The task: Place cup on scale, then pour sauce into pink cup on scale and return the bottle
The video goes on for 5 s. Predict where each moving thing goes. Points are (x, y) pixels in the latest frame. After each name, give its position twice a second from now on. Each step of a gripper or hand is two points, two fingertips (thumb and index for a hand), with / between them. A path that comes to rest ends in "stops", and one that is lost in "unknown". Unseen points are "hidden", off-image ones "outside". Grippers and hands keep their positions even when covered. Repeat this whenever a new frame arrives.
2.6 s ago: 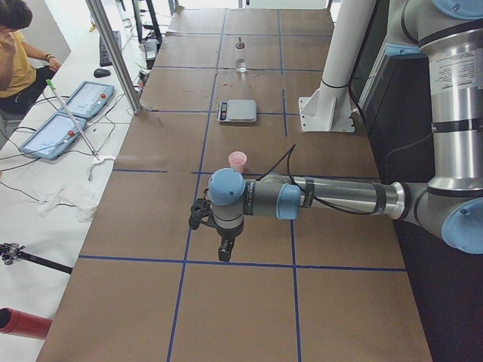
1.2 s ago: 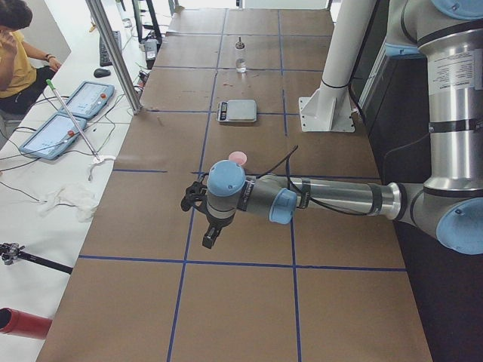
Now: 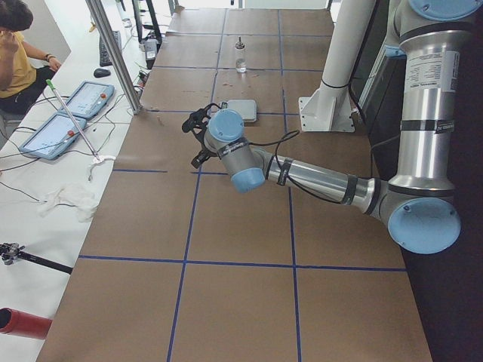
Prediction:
pink cup: hidden hidden (238, 162) (238, 162) (237, 162) (237, 161) (237, 156) (238, 151) (239, 134) (240, 114) (241, 97)
left gripper: (194, 167)/(198, 162) (207, 170)/(211, 165) (221, 173)/(225, 168) (232, 174)/(235, 169) (237, 174)/(240, 168) (239, 171)/(241, 165) (239, 164)/(241, 159) (239, 158)/(241, 152) (240, 138)/(242, 133) (241, 117)/(242, 112) (241, 97)/(242, 93)

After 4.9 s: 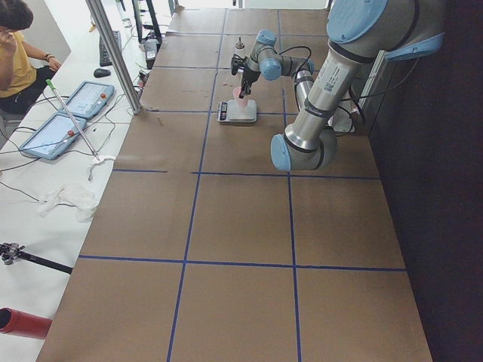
left gripper: (241, 97)/(242, 93) (241, 99)/(242, 94) (240, 100)/(241, 96) (232, 108)/(234, 104) (223, 118)/(226, 113) (205, 148)/(208, 143) (195, 214)/(198, 208) (204, 228)/(207, 223) (214, 241)/(217, 235) stops
right gripper: outside outside outside outside outside (239, 12)/(239, 9) (248, 24)/(248, 21) (253, 32)/(252, 29) (257, 40)/(256, 36) (252, 47)/(251, 43) (248, 54)/(245, 49)

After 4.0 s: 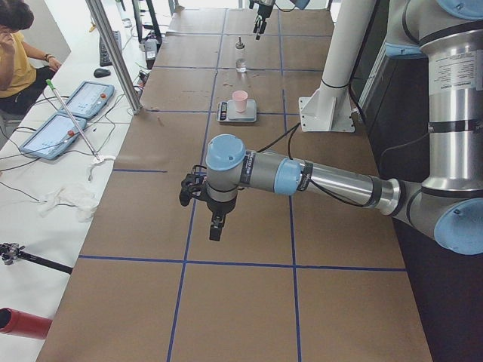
right gripper: (257, 40)/(256, 36) (253, 47)/(251, 42) (248, 54)/(246, 49) (246, 57)/(243, 51) (244, 59)/(242, 53) (244, 61)/(242, 55) stops

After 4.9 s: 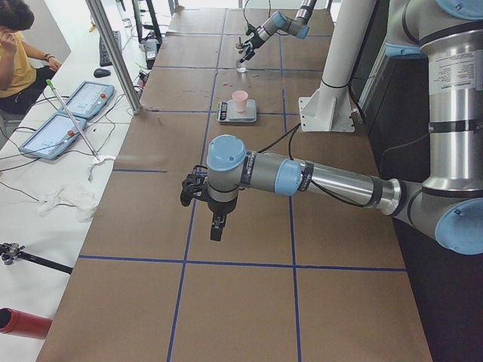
clear glass sauce bottle: (240, 57) (239, 57) (238, 56) (234, 55) (228, 54) (223, 53) (224, 54) (226, 55) stops
left gripper: (215, 241)/(217, 235) (215, 240)/(217, 235) (215, 240)/(217, 235) (215, 240)/(217, 235) (215, 240)/(217, 235) (215, 240)/(217, 235) (219, 248)/(221, 243) (224, 256)/(225, 251) (228, 264)/(229, 259) stops
right gripper: (241, 62)/(239, 57) (239, 61)/(238, 56) (238, 59)/(236, 55) (234, 59)/(232, 55) (227, 59)/(226, 54) (221, 59)/(220, 53) (224, 60)/(222, 52) (227, 61)/(224, 52) (229, 62)/(226, 51) (227, 63)/(224, 52) (225, 63)/(223, 52)
hand on the left: (13, 35)/(8, 31) (21, 42)/(21, 40) (29, 49)/(33, 49) (33, 53)/(38, 53) (32, 53)/(38, 54) (31, 53)/(36, 54) (25, 51)/(26, 50) (19, 48)/(16, 45) (13, 45)/(6, 41) (13, 49)/(7, 45) (14, 52)/(8, 48)
hand on the right: (51, 69)/(57, 72) (46, 61)/(51, 64) (40, 53)/(45, 57) (37, 50)/(41, 54) (36, 50)/(40, 54) (35, 51)/(39, 54) (38, 53)/(43, 55) (41, 56)/(47, 56) (44, 58)/(51, 57) (45, 62)/(52, 62) (45, 65)/(53, 66)

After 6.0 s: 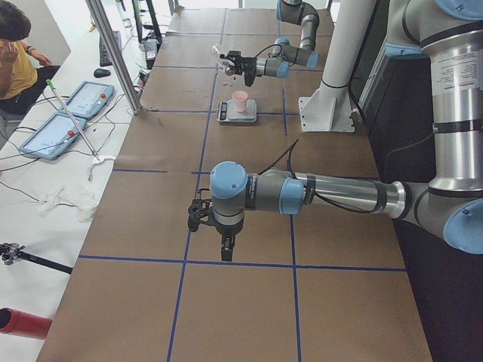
hand on the left: (13, 45)/(8, 41) (11, 43)/(6, 38) (9, 38)/(4, 33) (8, 28)/(3, 23) (6, 22)/(2, 17) stops

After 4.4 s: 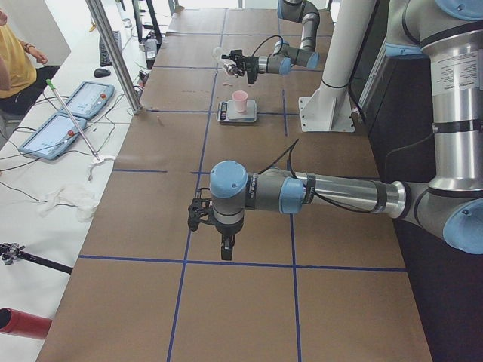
clear glass sauce bottle: (225, 61) (226, 59) (227, 57) (228, 56) (230, 61) (231, 64) (231, 60) (231, 56) (231, 55) (232, 56) (235, 57)
right gripper: (224, 64)/(223, 56) (226, 63)/(224, 54) (227, 61)/(225, 53) (228, 61)/(226, 53) (230, 65)/(229, 57) (231, 67)/(230, 59) (230, 62)/(229, 56) (229, 58)/(229, 53) (229, 57)/(229, 53) (230, 59)/(230, 54) (232, 60)/(232, 55)
hand on the left: (4, 20)/(1, 15) (4, 22)/(1, 17) (4, 25)/(1, 19) (4, 27)/(1, 21) (7, 27)/(3, 21) (8, 29)/(3, 22) (7, 31)/(3, 25) (5, 34)/(2, 29) (11, 39)/(8, 35) (21, 45)/(17, 43) (30, 49)/(26, 49)
hand on the right: (38, 62)/(45, 63) (39, 60)/(46, 61) (40, 59)/(47, 59) (41, 58)/(48, 58) (40, 60)/(47, 60) (42, 59)/(48, 60) (47, 53)/(53, 55) (52, 48)/(58, 49) (68, 41)/(76, 42) (82, 37)/(90, 37) (82, 36)/(90, 37)

